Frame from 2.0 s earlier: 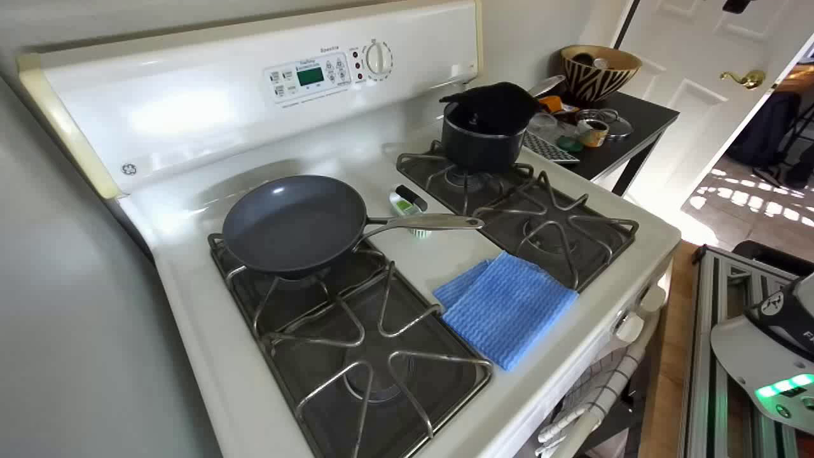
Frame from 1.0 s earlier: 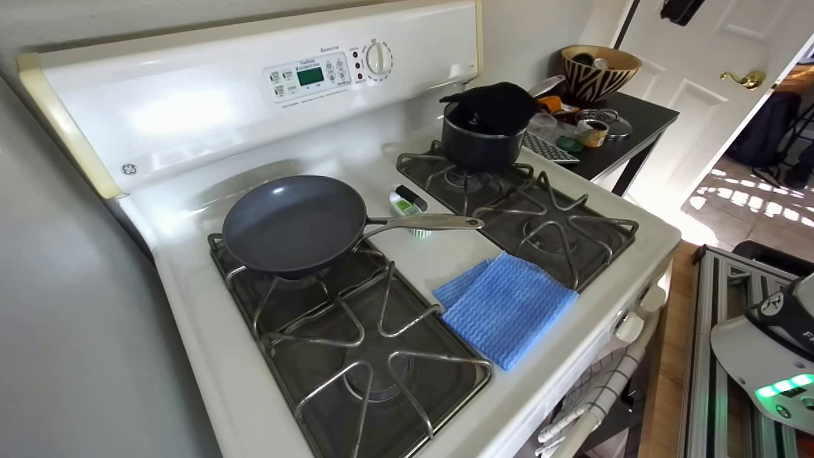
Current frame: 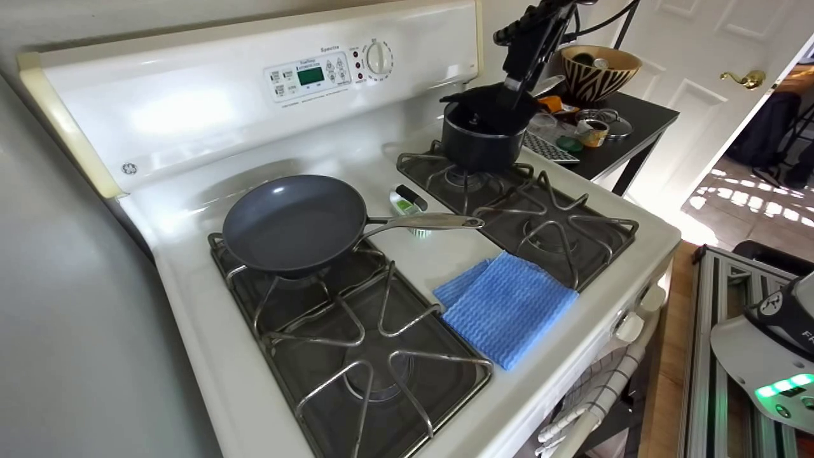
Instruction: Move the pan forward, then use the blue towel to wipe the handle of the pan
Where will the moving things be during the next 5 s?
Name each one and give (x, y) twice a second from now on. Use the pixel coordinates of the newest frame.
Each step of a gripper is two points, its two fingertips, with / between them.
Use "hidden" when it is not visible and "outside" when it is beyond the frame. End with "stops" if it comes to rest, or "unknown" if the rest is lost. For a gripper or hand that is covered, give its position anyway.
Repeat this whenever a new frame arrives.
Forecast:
gray frying pan: (309, 225) (309, 225) (309, 225) (309, 225) (309, 225) (307, 227) (304, 228) (302, 230) (302, 241) (310, 257) (324, 266)
gripper: (524, 90)/(506, 109) (520, 89)/(501, 108) (487, 128)/(470, 153) (449, 172)/(436, 204) (415, 196)/(405, 230) (398, 222)/(395, 237) (393, 223)/(391, 232) (392, 224)/(391, 232) (396, 237)/(395, 246) (416, 256)/(415, 265) (426, 257)/(425, 267)

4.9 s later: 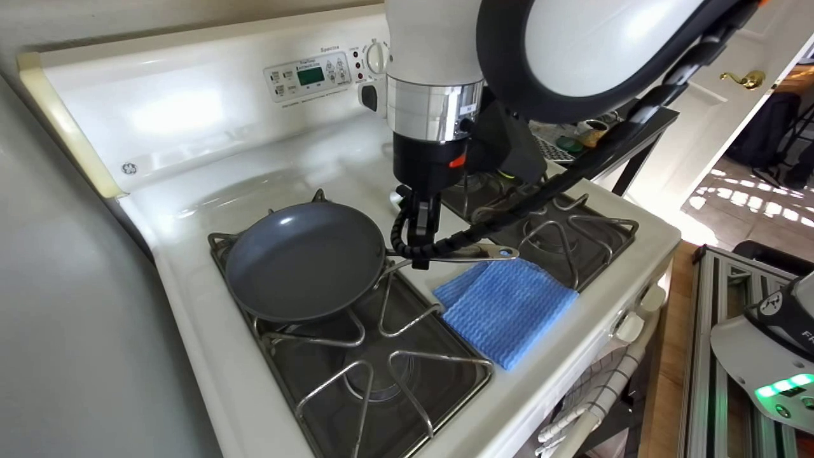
gray frying pan: (320, 261) (335, 279) (349, 298) (359, 312) stops
gripper: (423, 254)/(422, 264) (445, 275)/(445, 285) (464, 285)/(464, 296) (480, 296)/(481, 308) (485, 301)/(486, 313) (484, 296)/(488, 319) (474, 253)/(484, 307) (470, 205)/(504, 246) (474, 201)/(509, 239) (507, 238)/(540, 275) (515, 254)/(549, 292)

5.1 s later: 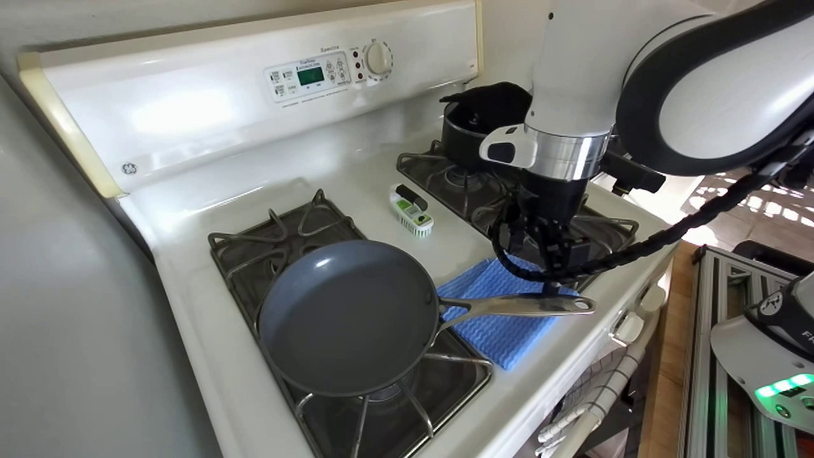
blue towel: (505, 308) (505, 308) (504, 314) (499, 304) (493, 294) (472, 239) (445, 223) (486, 265) (525, 301) (519, 306) (480, 297)
gripper: (515, 255)/(548, 292) (506, 260)/(537, 298) (506, 274)/(518, 291) (509, 280)/(509, 280) (513, 259)/(513, 259) (502, 208)/(502, 208) (482, 182)/(482, 182) (514, 216)/(514, 216) (551, 249)/(551, 249) (536, 259)/(536, 259) (494, 252)/(494, 252)

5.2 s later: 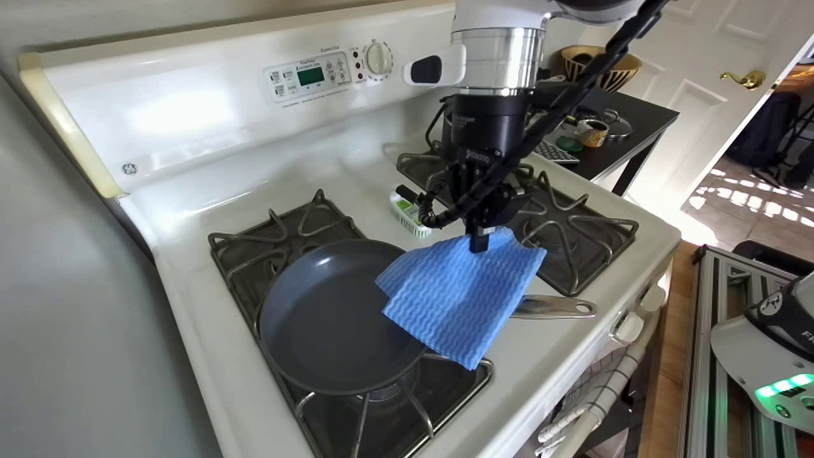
blue towel: (460, 293) (432, 281) (433, 279) (504, 319) (528, 326) (503, 319) (456, 306) (420, 289) (412, 282) (471, 297) (529, 309)
gripper: (477, 249)/(477, 249) (455, 238)/(455, 238) (461, 226)/(461, 226) (536, 252)/(536, 252) (551, 270)/(551, 270) (511, 270)/(511, 270) (469, 262)/(469, 262) (440, 249)/(440, 249) (436, 236)/(436, 236) (509, 232)/(509, 232) (561, 250)/(561, 250)

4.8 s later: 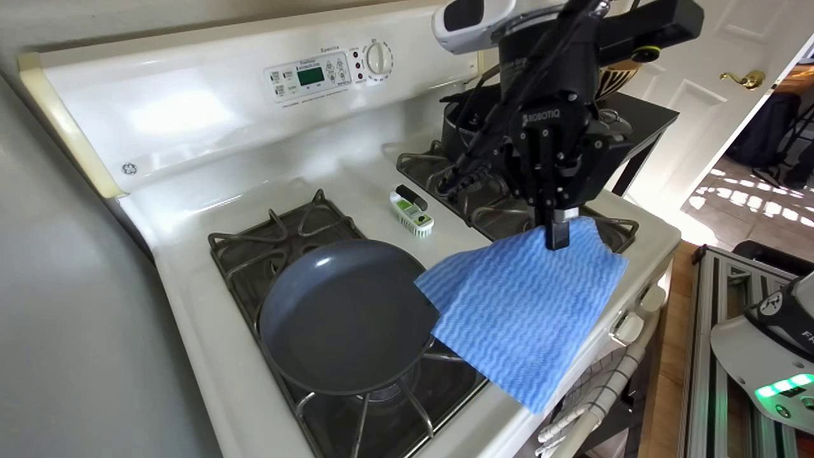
blue towel: (525, 309) (530, 307) (487, 297) (446, 283) (453, 261) (461, 239) (476, 219) (488, 212) (470, 224) (458, 236) (455, 246)
gripper: (553, 245)/(553, 245) (544, 254)/(544, 254) (496, 256)/(496, 256) (458, 243)/(458, 243) (439, 226)/(439, 226) (451, 198)/(451, 198) (505, 190)/(505, 190) (518, 188)/(518, 188) (493, 203)/(493, 203) (486, 224)/(483, 228) (483, 203)/(476, 225)

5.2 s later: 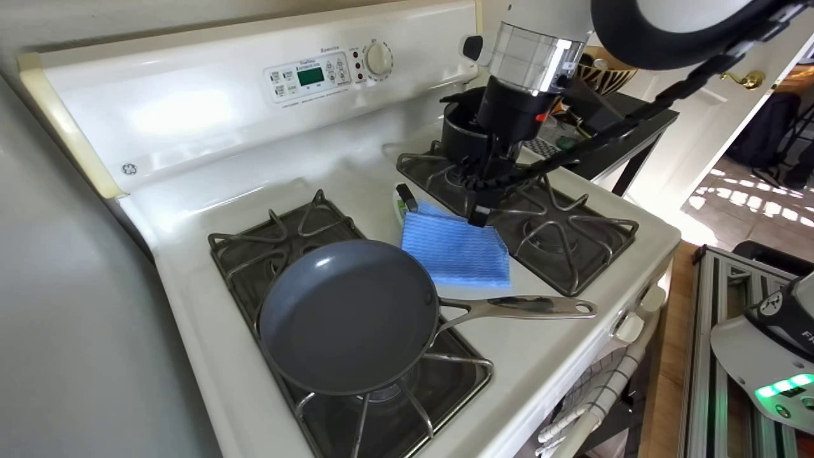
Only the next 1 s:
gripper: (479, 191)/(476, 224) (460, 191)/(473, 235) (438, 183)/(451, 230)

